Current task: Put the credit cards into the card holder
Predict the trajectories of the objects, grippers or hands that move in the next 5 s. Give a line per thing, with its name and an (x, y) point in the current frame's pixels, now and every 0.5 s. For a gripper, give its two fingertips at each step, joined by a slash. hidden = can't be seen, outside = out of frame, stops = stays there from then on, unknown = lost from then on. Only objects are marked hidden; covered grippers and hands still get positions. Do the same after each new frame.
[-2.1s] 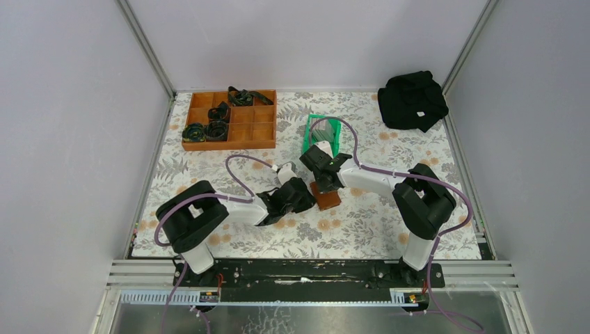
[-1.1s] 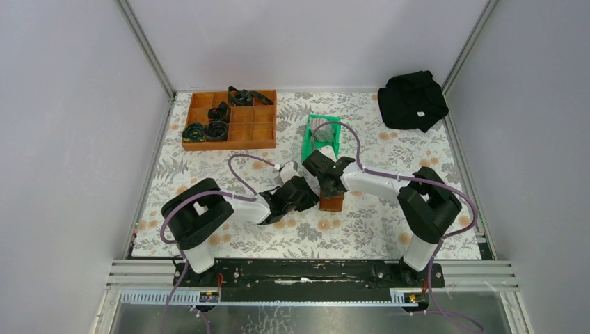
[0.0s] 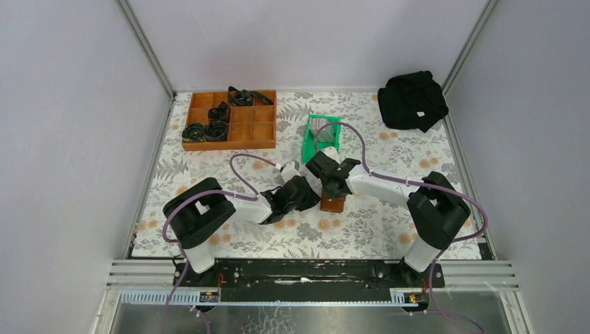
robot's left gripper: (316, 199)/(319, 198) (317, 199)/(319, 199) (317, 200)/(319, 199) (317, 200)/(319, 199) (318, 200)/(320, 199) (319, 201)/(320, 200) (318, 202)/(320, 202) (316, 205)/(317, 205) (325, 184)/(327, 184) (323, 173)/(324, 173) (337, 186)/(337, 186)

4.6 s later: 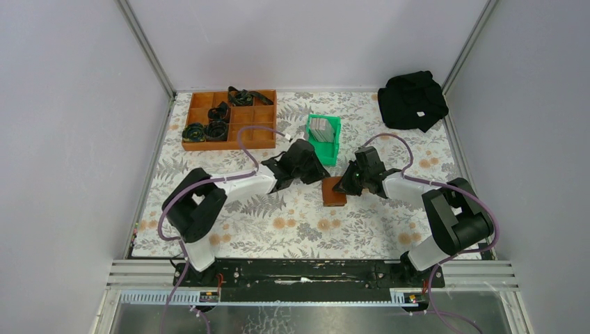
robot's left gripper: (327, 175)/(328, 174) (335, 186)/(335, 186) (334, 193)/(335, 193) (332, 195)/(332, 194) stops
robot's right gripper: (336, 191)/(336, 191) (340, 191)/(340, 191) (338, 188)/(340, 189) (338, 186)/(341, 188) (339, 187)/(343, 188) (338, 184)/(342, 185) (350, 180)/(350, 180) (346, 192)/(346, 192) (341, 184)/(341, 184) (346, 177)/(346, 177) (343, 188)/(343, 188)

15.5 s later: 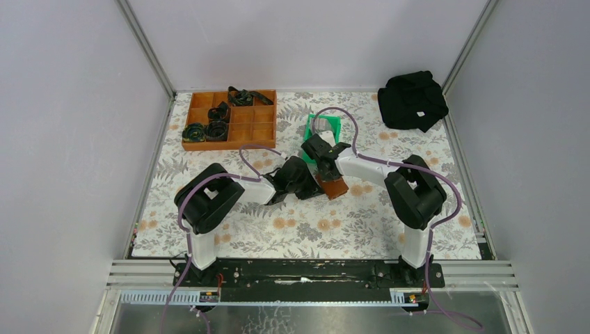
robot's left gripper: (321, 190)/(321, 190) (321, 190)/(321, 190) (321, 190)/(321, 190) (321, 190)/(322, 190) (322, 189)/(322, 189) (322, 189)/(322, 189) (322, 189)/(322, 189) (322, 189)/(322, 189) (322, 189)/(322, 189) (312, 186)/(318, 184) (276, 175)/(295, 169)
robot's right gripper: (333, 176)/(333, 176) (334, 176)/(334, 176) (335, 175)/(335, 175) (336, 178)/(336, 178) (336, 178)/(336, 178) (337, 178)/(337, 178) (336, 178)/(336, 178) (337, 178)/(337, 178) (337, 180)/(337, 180) (332, 177)/(342, 176) (345, 156)/(365, 157)

